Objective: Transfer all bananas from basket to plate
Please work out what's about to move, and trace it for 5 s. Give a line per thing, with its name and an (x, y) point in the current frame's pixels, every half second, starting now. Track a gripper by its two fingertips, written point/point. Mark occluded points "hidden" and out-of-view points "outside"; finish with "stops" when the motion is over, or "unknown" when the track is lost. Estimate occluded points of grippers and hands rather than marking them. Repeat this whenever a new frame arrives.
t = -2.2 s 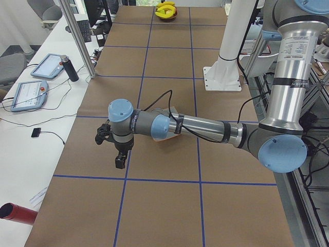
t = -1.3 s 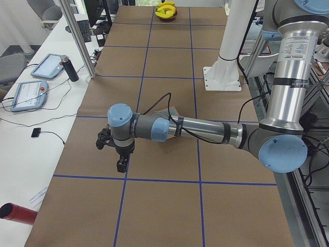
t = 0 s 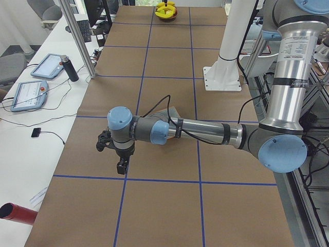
large yellow banana: (166, 4) (166, 4) (166, 4) (166, 4) (165, 3) (162, 2) hidden (137, 9) (142, 20) (149, 32) (155, 41)
robot's left gripper: (125, 172)/(131, 155) (124, 171)/(131, 154) (123, 170)/(130, 154) (123, 170)/(130, 154) (124, 169)/(130, 152) (128, 167)/(134, 150) (122, 162)/(130, 146) (119, 156)/(126, 140) (114, 135)/(118, 119) (124, 104)/(124, 90) (136, 74)/(133, 60)
robot's right gripper: (167, 8)/(167, 4) (169, 10)/(169, 5) (171, 10)/(171, 7) (171, 11)/(171, 8) (170, 9)/(170, 7) (168, 3)/(168, 1) outside (144, 6)/(145, 5) (146, 21)/(147, 20) (153, 33)/(155, 33) (160, 41)/(161, 41)

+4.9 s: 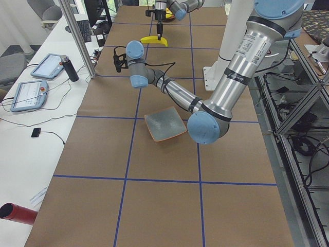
large yellow banana: (154, 40) (158, 43) (162, 46) (164, 48) (165, 49) (165, 49) (165, 49) (165, 50) (164, 52) (158, 63) (154, 84)
robot's left gripper: (133, 79)/(130, 65) (146, 61)/(142, 48) (150, 55)/(146, 42) (155, 55)/(151, 43) (158, 55)/(154, 42) (159, 55)/(156, 43) (158, 53)/(156, 45) (158, 52)/(157, 46) (158, 53)/(156, 47) (155, 63)/(152, 58) (146, 89)/(144, 82)
robot's right gripper: (159, 40)/(160, 40) (165, 44)/(165, 44) (168, 47)/(168, 47) (168, 47)/(169, 48) (169, 48)/(169, 49) (169, 49)/(169, 49) (170, 49)/(170, 49) (170, 50)/(170, 50) (169, 46)/(169, 47) (161, 35)/(163, 37) (153, 27)/(155, 29)

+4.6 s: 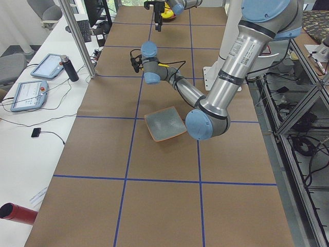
large yellow banana: (156, 66) (153, 90) (157, 110) (163, 120) (163, 122) stops
robot's left gripper: (152, 69)/(149, 63) (146, 96)/(144, 90) (154, 119)/(152, 112) (159, 125)/(157, 118) (160, 127)/(157, 115) (154, 122)/(151, 109) (141, 123)/(141, 109) (138, 120)/(139, 106) (139, 118)/(140, 105) (141, 116)/(142, 103) (140, 114)/(141, 101)
robot's right gripper: (159, 32)/(161, 34) (152, 27)/(154, 28) (149, 28)/(152, 28) (149, 29)/(151, 29) (148, 29)/(150, 28) (144, 28)/(146, 26) (146, 20)/(146, 17) (152, 9)/(150, 4) (158, 1)/outside (163, 2)/outside (166, 6)/(163, 2)

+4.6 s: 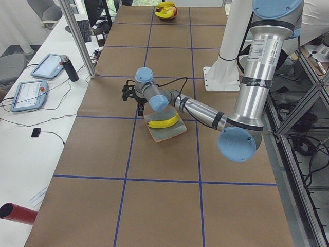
slender yellow banana: (166, 5) (166, 5) (166, 5) (164, 5) (157, 4) (150, 4) (143, 5) (144, 27) (144, 39) hidden hidden
robot's left gripper: (141, 115)/(142, 103) (140, 114)/(141, 101) (140, 114)/(141, 102) (140, 114)/(141, 102) (140, 115)/(141, 102) (140, 114)/(141, 101) (138, 109)/(139, 96) (140, 91)/(139, 78) (146, 76)/(145, 63) (157, 65)/(157, 51) (166, 60)/(166, 46)
robot's right gripper: (164, 3)/outside (167, 7)/(163, 2) (167, 8)/(164, 4) (166, 7)/(164, 6) (161, 1)/outside outside (142, 12)/(143, 11) (140, 31)/(141, 30) (147, 45)/(148, 44) (154, 51)/(154, 50) (156, 52)/(156, 52)

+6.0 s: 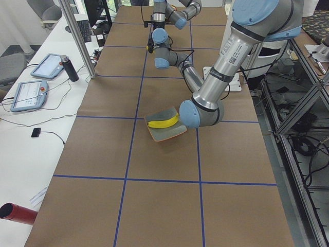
slender yellow banana: hidden hidden hidden hidden hidden hidden (148, 92) (155, 102) (159, 109) (161, 115) (163, 119)
robot's left gripper: (168, 59)/(169, 47) (168, 59)/(169, 49) (169, 58)/(169, 52) (169, 58)/(169, 53) (168, 61)/(168, 56) (163, 75)/(162, 70) (159, 92)/(157, 87) (167, 103)/(165, 99) (173, 111)/(170, 106) (173, 117)/(168, 107) (167, 115)/(163, 103)
robot's right gripper: (159, 52)/(159, 52) (160, 53)/(159, 52) (160, 53)/(160, 52) (160, 52)/(159, 51) (157, 47)/(157, 47) (151, 37)/(152, 37) (148, 35)/(150, 35) (148, 35)/(150, 35) (148, 35)/(150, 35) (147, 35)/(150, 35) (144, 28)/(145, 27)

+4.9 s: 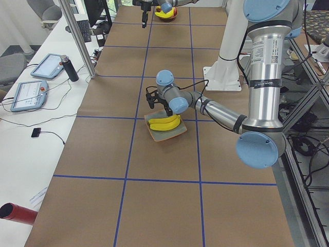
robot's left gripper: (169, 115)/(164, 103) (158, 118)/(156, 106) (153, 111)/(153, 99) (156, 109)/(156, 98) (156, 109)/(156, 98) (156, 109)/(156, 97) (156, 108)/(156, 97) (156, 108)/(156, 97) (157, 108)/(157, 97) stops
robot's right gripper: (144, 30)/(146, 29) (147, 20)/(146, 17) (156, 13)/(154, 8) (162, 13)/(158, 7) (167, 18)/(161, 14) (169, 18)/(163, 13) (171, 16)/(165, 12) (172, 17)/(167, 13) (174, 18)/(169, 14) stops

